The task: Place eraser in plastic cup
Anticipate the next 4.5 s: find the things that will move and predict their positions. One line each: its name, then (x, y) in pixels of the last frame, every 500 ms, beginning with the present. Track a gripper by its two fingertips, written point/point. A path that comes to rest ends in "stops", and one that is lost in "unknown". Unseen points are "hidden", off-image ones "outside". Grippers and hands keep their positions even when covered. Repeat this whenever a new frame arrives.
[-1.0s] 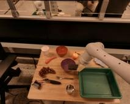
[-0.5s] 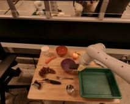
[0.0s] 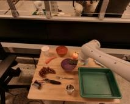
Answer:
black rectangular eraser: (74, 62) (75, 58) (80, 57) (82, 57) (83, 56) (84, 57) (83, 57) (83, 57) stops
robot's right gripper: (78, 61)/(78, 60) (79, 57)/(79, 57) (85, 57)/(85, 56) (85, 57)/(85, 56) (87, 56)/(87, 55) (87, 57)/(87, 56) (87, 58)/(87, 56) (86, 61)/(87, 53) stops

